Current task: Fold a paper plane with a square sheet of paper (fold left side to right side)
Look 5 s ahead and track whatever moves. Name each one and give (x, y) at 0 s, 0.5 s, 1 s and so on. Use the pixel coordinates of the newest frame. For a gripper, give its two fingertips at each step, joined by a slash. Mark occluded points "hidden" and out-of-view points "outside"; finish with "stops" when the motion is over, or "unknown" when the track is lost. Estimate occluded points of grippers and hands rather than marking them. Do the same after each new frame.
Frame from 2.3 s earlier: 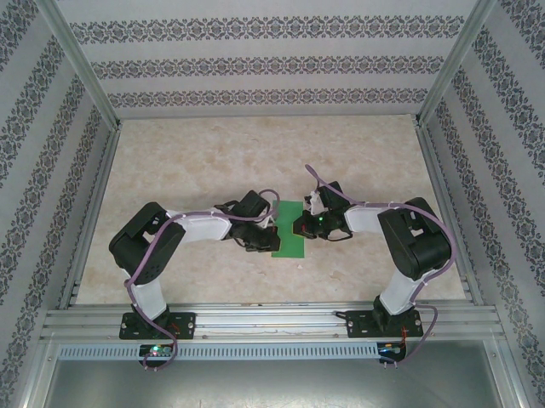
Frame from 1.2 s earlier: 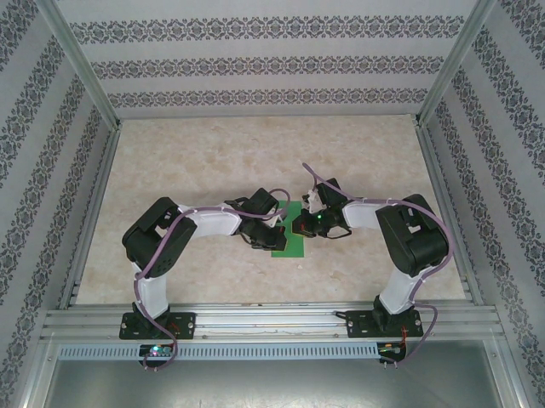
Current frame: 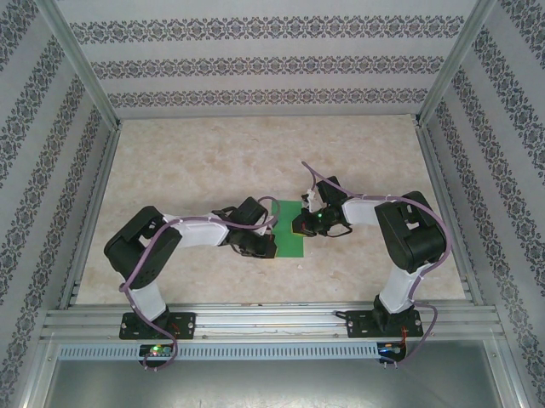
green paper sheet: (288, 229) (288, 229) (289, 229) (288, 227) (288, 226) (288, 226) (288, 226) (290, 215) (296, 182) (292, 173) (289, 173)
robot's left gripper: (273, 257)/(274, 257) (264, 243)/(273, 243) (272, 233)/(281, 233) (280, 228)/(281, 228) (276, 225)/(276, 225) (274, 224)/(275, 224) (275, 225)/(276, 225) (262, 213)/(272, 215) (258, 198)/(270, 200) (275, 192)/(280, 193) (277, 190)/(279, 190)
robot's right gripper: (293, 232)/(293, 232) (292, 220)/(300, 223) (302, 214)/(318, 219) (306, 219)/(317, 224) (301, 216)/(312, 221) (287, 224)/(296, 228) (286, 225)/(291, 227) (291, 218)/(291, 218) (301, 183)/(301, 183) (293, 179)/(293, 179) (291, 180)/(291, 180)

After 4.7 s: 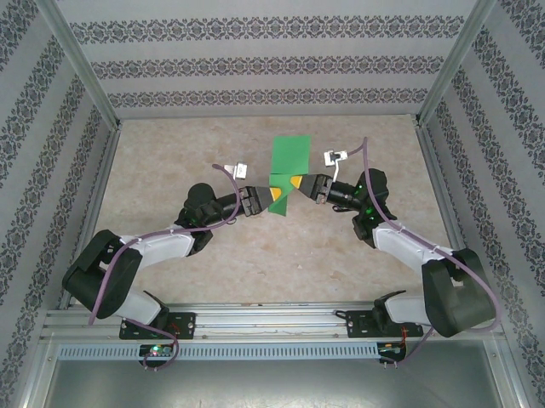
green paper sheet: (289, 172) (289, 173) (281, 178) (267, 196) (266, 211) (265, 226) (265, 234) stops
robot's left gripper: (276, 190)/(280, 191) (278, 190)/(279, 190) (273, 192)/(273, 192) (259, 212)/(259, 212) (245, 233)/(245, 233) (257, 239)/(258, 239) (271, 244)/(283, 248) (261, 216)/(275, 215) (232, 222)/(243, 218) (235, 223)/(245, 219) (241, 231)/(252, 227)
robot's right gripper: (292, 179)/(292, 179) (291, 180)/(292, 180) (306, 181)/(311, 181) (336, 202)/(356, 209) (345, 207)/(371, 220) (348, 209)/(373, 222) (347, 210)/(370, 224) (323, 214)/(334, 221) (282, 237)/(282, 237) (276, 238)/(277, 238) (277, 240)/(277, 240)

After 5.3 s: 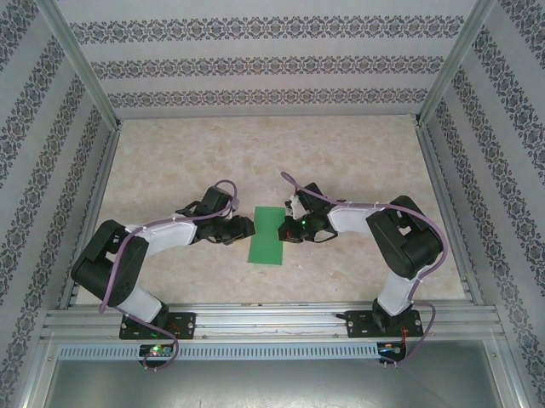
robot's left gripper: (244, 236)/(254, 233) (248, 239)/(256, 236) (250, 241)/(259, 238) (254, 241)/(262, 238) (253, 240)/(262, 237) (252, 243)/(259, 240) (256, 243)/(257, 243) (262, 244)/(263, 243) stops
robot's right gripper: (279, 239)/(280, 239) (280, 239)/(280, 239) (280, 239)/(280, 239) (280, 238)/(280, 238) (280, 238)/(281, 238) (281, 238)/(281, 238) (281, 237)/(282, 237) (283, 233)/(295, 226) (274, 273)/(285, 254) (264, 262)/(272, 248) (266, 254)/(267, 254)

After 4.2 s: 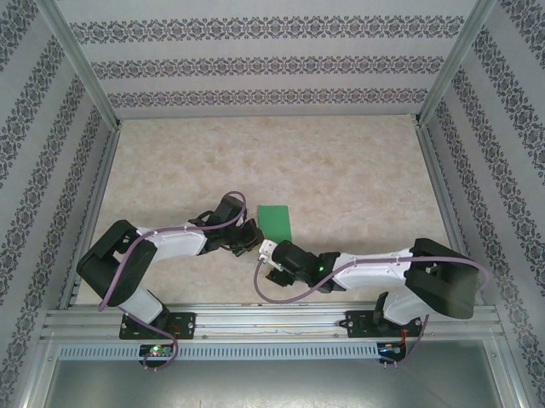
robot's left gripper: (264, 242)/(265, 242) (265, 242)/(265, 242) (257, 240)/(264, 236) (260, 222)/(264, 220) (272, 228)/(273, 228) (274, 231)/(275, 231) stops
robot's right gripper: (271, 270)/(281, 251) (264, 257)/(268, 250) (269, 254)/(269, 253) (274, 254)/(274, 254) (275, 257)/(276, 256) (280, 255)/(280, 255) (284, 247)/(284, 247) stops

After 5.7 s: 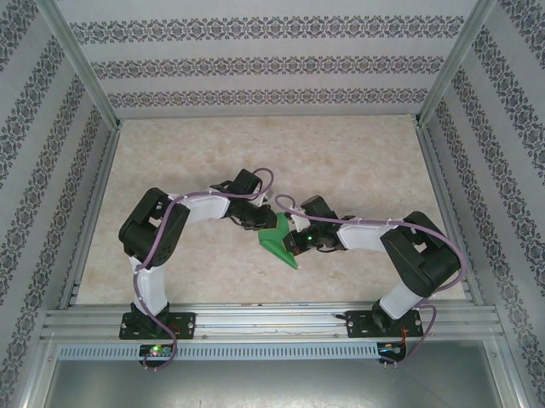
robot's left gripper: (273, 227)/(276, 227) (259, 228)/(261, 227) (271, 240)/(274, 239) (273, 246)/(277, 245) (273, 247)/(276, 247) stops
robot's right gripper: (285, 245)/(285, 245) (284, 245)/(285, 245) (284, 245)/(284, 245) (283, 245)/(284, 245) (283, 245)/(284, 245) (283, 245)/(285, 244) (283, 240)/(290, 239) (288, 243)/(288, 243) (286, 259)/(286, 259) (286, 262)/(286, 262) (286, 265)/(286, 265)

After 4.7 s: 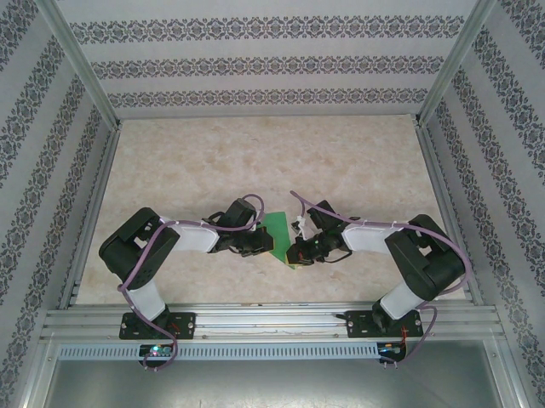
robot's left gripper: (272, 249)/(274, 249) (272, 249)/(274, 249) (273, 249)/(274, 248) (274, 248)/(275, 248) (274, 248)/(275, 248) (272, 250)/(273, 249) (281, 256)/(282, 256) (284, 254)/(285, 254) (282, 256)/(283, 256) (269, 245)/(270, 244) (251, 234)/(252, 233)

